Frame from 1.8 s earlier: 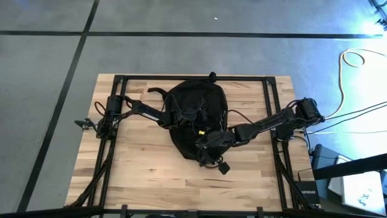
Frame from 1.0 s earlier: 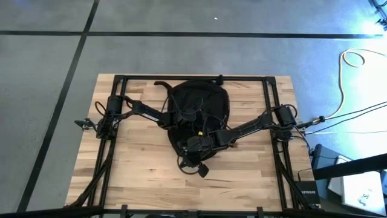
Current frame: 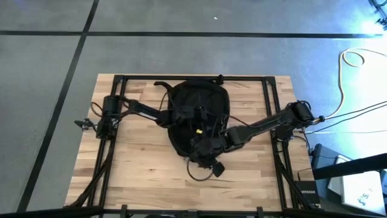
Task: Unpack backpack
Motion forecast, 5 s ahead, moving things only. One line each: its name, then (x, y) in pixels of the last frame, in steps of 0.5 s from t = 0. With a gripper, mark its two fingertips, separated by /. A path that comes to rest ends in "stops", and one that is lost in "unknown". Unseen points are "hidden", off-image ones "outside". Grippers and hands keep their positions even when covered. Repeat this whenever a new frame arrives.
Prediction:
robot's left gripper: (216, 117)/(217, 127) (201, 120)/(203, 131) (189, 138)/(192, 150) (182, 162)/(185, 172) (180, 160)/(184, 170) (182, 151)/(187, 161) (186, 151)/(191, 161) (187, 148)/(189, 151) (188, 151)/(188, 152) (188, 151)/(188, 151) (177, 144)/(177, 144)
robot's right gripper: (198, 167)/(194, 161) (209, 170)/(204, 165) (208, 157)/(205, 151) (203, 156)/(200, 149) (201, 157)/(198, 150) (200, 157)/(198, 150) (199, 157)/(196, 151) (199, 157)/(196, 151) (201, 153)/(199, 146) (203, 155)/(202, 154) (208, 159)/(208, 159)

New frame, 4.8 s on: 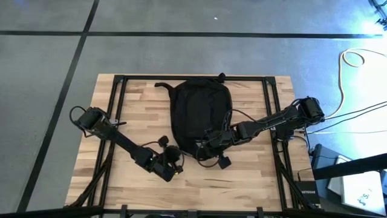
black backpack: (201, 118) (204, 126) (207, 133) (212, 140) (213, 136) (212, 136) (202, 133) (194, 126) (192, 124) (191, 120) (192, 116)
translucent zip pouch with teal trim: hidden hidden hidden hidden hidden hidden (200, 139) (195, 132) (193, 130) (192, 126) (192, 122)
robot's left gripper: (183, 148)/(183, 148) (173, 138)/(174, 138) (172, 130)/(172, 130) (181, 133)/(185, 140) (183, 131)/(189, 141) (185, 136)/(191, 147) (188, 150)/(191, 162) (193, 157)/(195, 169) (195, 151)/(195, 160) (196, 138)/(197, 147) (192, 130)/(194, 138)
robot's right gripper: (206, 156)/(206, 156) (217, 170)/(217, 170) (222, 176)/(222, 176) (219, 175)/(219, 175) (212, 155)/(212, 155) (209, 138)/(209, 138) (203, 129)/(203, 129) (196, 120)/(196, 120) (194, 117)/(194, 117) (193, 119)/(193, 119) (192, 122)/(192, 122)

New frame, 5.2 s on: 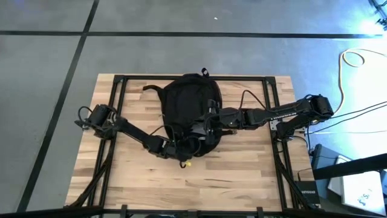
black backpack: (192, 114) (193, 114) (194, 113) (198, 113) (201, 112) (199, 114) (198, 117) stops
translucent zip pouch with teal trim: (192, 121) hidden hidden (197, 118) (199, 117) (197, 120) (195, 122) (192, 125) (190, 131) (186, 137) (181, 139)
robot's left gripper: (193, 128)/(196, 136) (196, 125)/(199, 133) (193, 124)/(196, 132) (194, 124)/(195, 133) (192, 117)/(193, 125) (193, 121)/(193, 121) (194, 127)/(194, 127) (191, 128)/(191, 128) (186, 140)/(186, 140) (177, 143)/(177, 143) (163, 146)/(163, 146)
robot's right gripper: (192, 123)/(192, 123) (192, 124)/(192, 124) (191, 126)/(191, 126) (191, 128)/(191, 128) (191, 128)/(191, 128) (191, 128)/(191, 128) (191, 124)/(191, 124) (193, 116)/(193, 116) (195, 110)/(195, 110) (201, 101)/(201, 101) (203, 99)/(203, 99)

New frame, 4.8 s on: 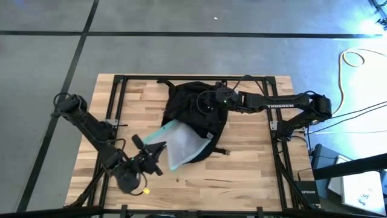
black backpack: (195, 120) (199, 117) (204, 113) (209, 110) (215, 110) (220, 110) (220, 110) (220, 110) (220, 110) (224, 110) (227, 109)
robot's left gripper: (166, 142)/(166, 142) (161, 149)/(161, 149) (161, 140)/(161, 140) (161, 139)/(161, 139) (161, 139)/(161, 139) (156, 137)/(156, 137) (153, 131)/(157, 136) (140, 124)/(148, 133) (151, 139)/(153, 151) (148, 136)/(151, 147) (148, 135)/(152, 146)
robot's right gripper: (202, 99)/(202, 99) (206, 93)/(206, 93) (212, 84)/(212, 84) (224, 89)/(224, 89) (234, 85)/(234, 85) (238, 81)/(238, 81) (238, 83)/(238, 83) (238, 83)/(238, 83) (237, 84)/(238, 83) (240, 83)/(240, 83) (238, 88)/(242, 83)

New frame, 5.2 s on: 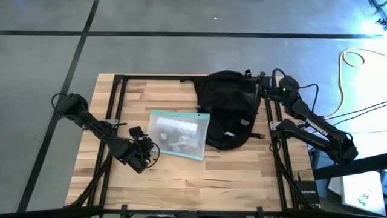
robot's left gripper: (149, 135)/(152, 146) (149, 135)/(153, 146) (150, 134)/(154, 145) (151, 135)/(155, 145) (158, 140)/(162, 151) (168, 157)/(168, 169) (161, 159)/(161, 170) (161, 161)/(159, 172) (156, 158)/(154, 169) (146, 144)/(145, 155) (145, 147)/(142, 157)
robot's right gripper: (238, 90)/(241, 80) (237, 102)/(238, 92) (240, 105)/(236, 94) (220, 142)/(216, 130) (204, 153)/(199, 144) (201, 165)/(197, 156) (197, 166)/(195, 156) (196, 161)/(196, 156) (196, 159)/(196, 158) (196, 151)/(196, 151) (194, 143)/(194, 143)

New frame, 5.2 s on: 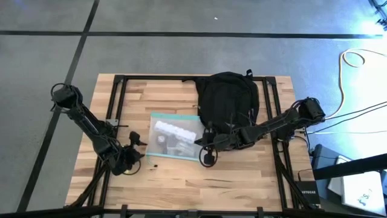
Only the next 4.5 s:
translucent zip pouch with teal trim: (175, 136) (175, 136) (179, 136) (183, 137) stops
robot's left gripper: (147, 145)/(145, 154) (148, 144)/(146, 153) (147, 148)/(146, 151) (153, 155)/(153, 155) (170, 150)/(170, 150) (156, 152)/(156, 152) (154, 154)/(152, 161) (158, 152)/(155, 160) (158, 153)/(156, 160) (155, 154)/(154, 156)
robot's right gripper: (194, 143)/(194, 143) (194, 142)/(194, 142) (194, 142)/(194, 142) (189, 154)/(189, 154) (176, 171)/(175, 163) stops

